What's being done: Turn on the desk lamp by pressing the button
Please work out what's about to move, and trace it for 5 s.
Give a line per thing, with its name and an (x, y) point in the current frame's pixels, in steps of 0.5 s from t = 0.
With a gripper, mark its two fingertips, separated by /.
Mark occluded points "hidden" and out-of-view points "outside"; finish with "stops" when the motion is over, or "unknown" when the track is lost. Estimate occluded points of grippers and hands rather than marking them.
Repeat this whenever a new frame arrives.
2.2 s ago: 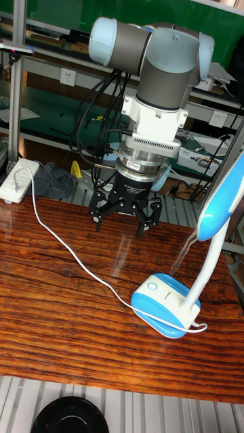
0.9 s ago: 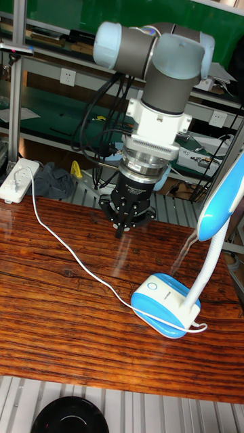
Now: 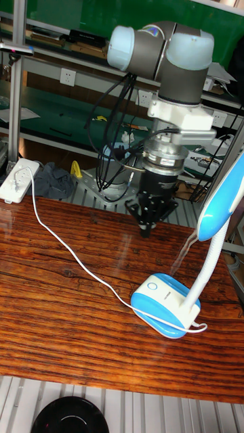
black two-finger gripper: (144, 236)/(147, 236) (156, 241)/(158, 241) (158, 246)/(161, 246) (157, 252)/(160, 251) (158, 254)/(161, 253) (162, 253)/(164, 253) (161, 259)/(164, 258) (160, 264)/(163, 263) (157, 272)/(160, 271) (155, 277)/(157, 276) (156, 281)/(159, 280)

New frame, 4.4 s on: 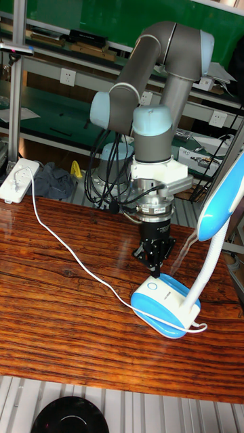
black two-finger gripper: (154, 277)/(157, 275) (156, 281)/(158, 280) (157, 283)/(159, 282) (157, 285)/(160, 284) (156, 286)/(159, 285) (155, 287)/(158, 285) stops

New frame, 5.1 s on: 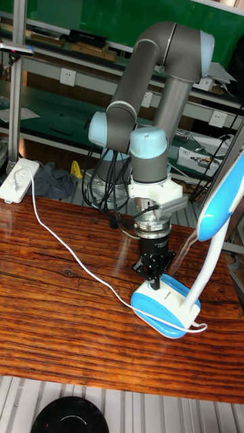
black two-finger gripper: (154, 288)/(157, 287) (154, 288)/(157, 287) (154, 289)/(156, 287) (154, 289)/(157, 288) (154, 289)/(157, 288) (154, 289)/(157, 288) (153, 288)/(155, 287) (151, 287)/(154, 286) (150, 285)/(153, 284) (152, 284)/(155, 283) (156, 284)/(159, 283)

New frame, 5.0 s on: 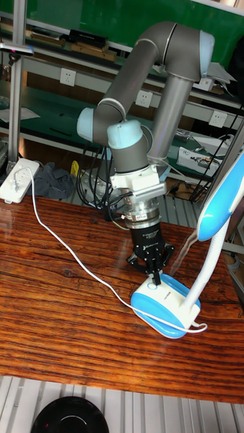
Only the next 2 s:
black two-finger gripper: (156, 284)/(159, 283) (155, 287)/(158, 287) (148, 280)/(151, 279) (139, 271)/(142, 270) (124, 257)/(127, 257)

